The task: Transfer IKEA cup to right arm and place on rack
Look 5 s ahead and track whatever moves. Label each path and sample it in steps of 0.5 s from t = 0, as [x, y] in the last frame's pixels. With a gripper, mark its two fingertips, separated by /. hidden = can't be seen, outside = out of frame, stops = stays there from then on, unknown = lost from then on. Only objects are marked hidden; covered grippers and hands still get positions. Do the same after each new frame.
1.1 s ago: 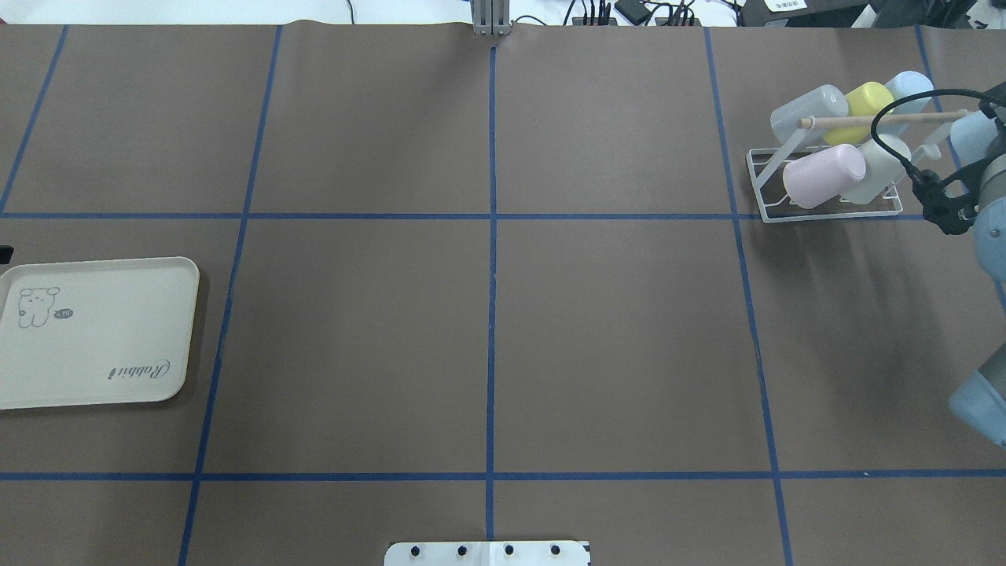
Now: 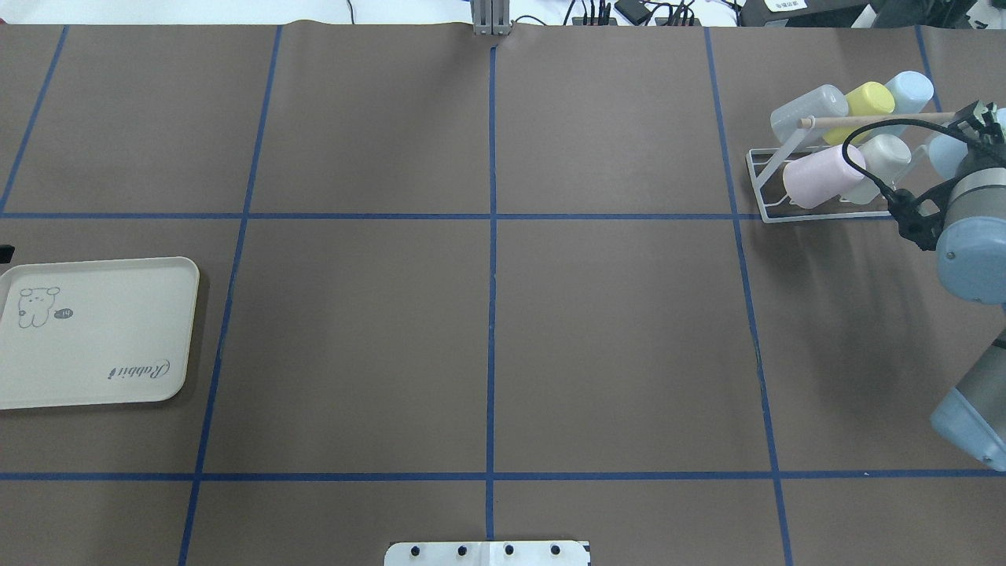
light blue cup: [970, 143] [966, 145] [962, 145] [958, 146] [955, 148] [950, 155] [924, 167] stops
robot's right gripper: outside/[985, 112] outside/[981, 115] [1004, 152]/[972, 118] [991, 147]/[958, 113] [993, 148]/[960, 115] [984, 154]/[951, 123] [982, 161]/[937, 119] [983, 139]/[941, 92] outside outside outside

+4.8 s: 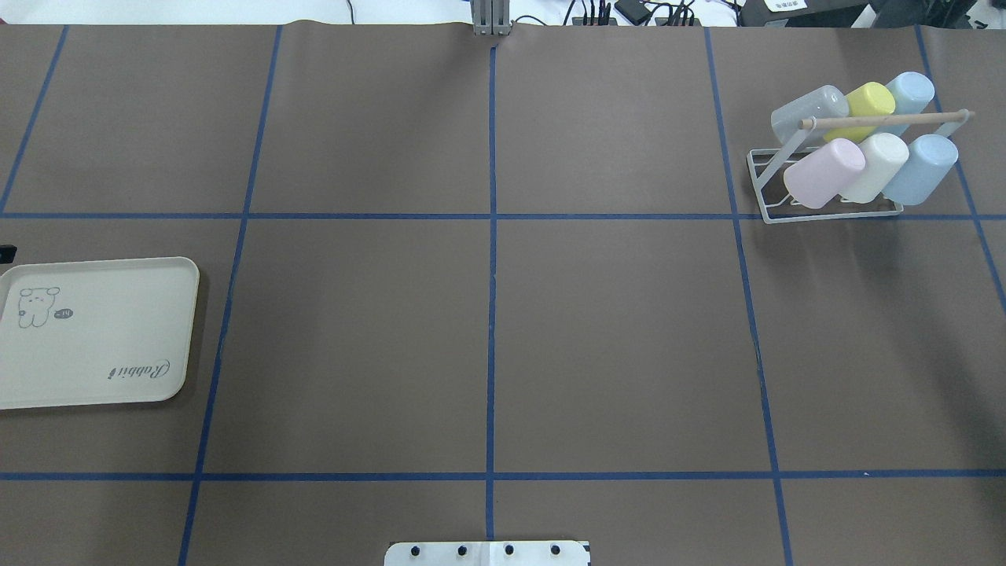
robot's left gripper: outside/[12, 255] outside/[12, 284] outside outside outside outside outside outside stops

